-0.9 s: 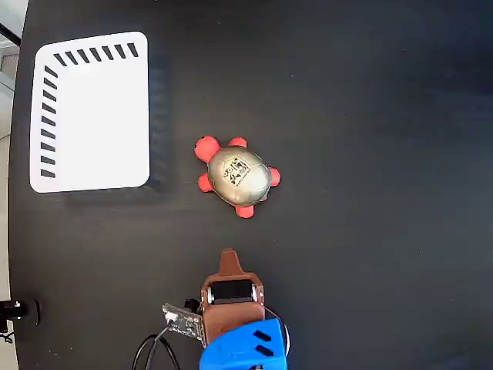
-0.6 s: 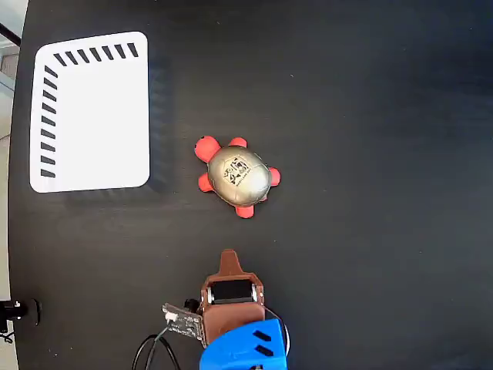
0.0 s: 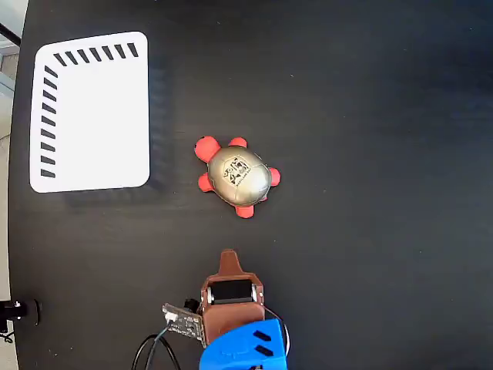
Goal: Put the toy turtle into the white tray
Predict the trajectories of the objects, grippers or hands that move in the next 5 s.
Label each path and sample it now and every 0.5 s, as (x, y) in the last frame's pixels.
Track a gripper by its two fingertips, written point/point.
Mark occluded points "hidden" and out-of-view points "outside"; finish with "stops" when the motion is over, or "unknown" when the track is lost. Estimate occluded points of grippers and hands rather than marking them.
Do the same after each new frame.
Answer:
toy turtle with gold shell and red limbs: (238, 176) (238, 176) (238, 176) (238, 176) (238, 176) (239, 175) (239, 174) (239, 176) (238, 180) (228, 175) (180, 138)
brown gripper on blue arm: (229, 250)/(229, 255) (226, 240)/(227, 246) (233, 214)/(232, 220) (235, 183)/(225, 200) (257, 150)/(222, 200) (257, 149)/(222, 200) (257, 148)/(223, 200) (254, 153)/(224, 202) (249, 158)/(225, 205) (237, 155)/(217, 200) (194, 120)/(174, 164)

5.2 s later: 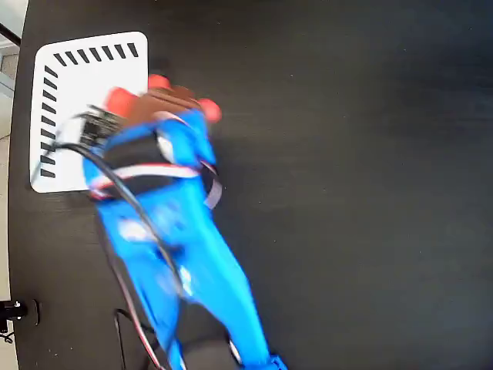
toy turtle with gold shell and red limbs: (161, 123) (105, 112) (87, 109) (87, 110) (100, 117) (104, 123) stops
brown gripper on blue arm: (176, 106)/(157, 150) (117, 91)/(106, 139) (98, 87)/(90, 136) (90, 78)/(84, 135) (86, 69)/(81, 135) (89, 89)/(85, 132) (135, 124)/(136, 134) (194, 170)/(196, 177) (215, 225)/(217, 232) (229, 244)/(229, 251) (234, 247)/(234, 254)

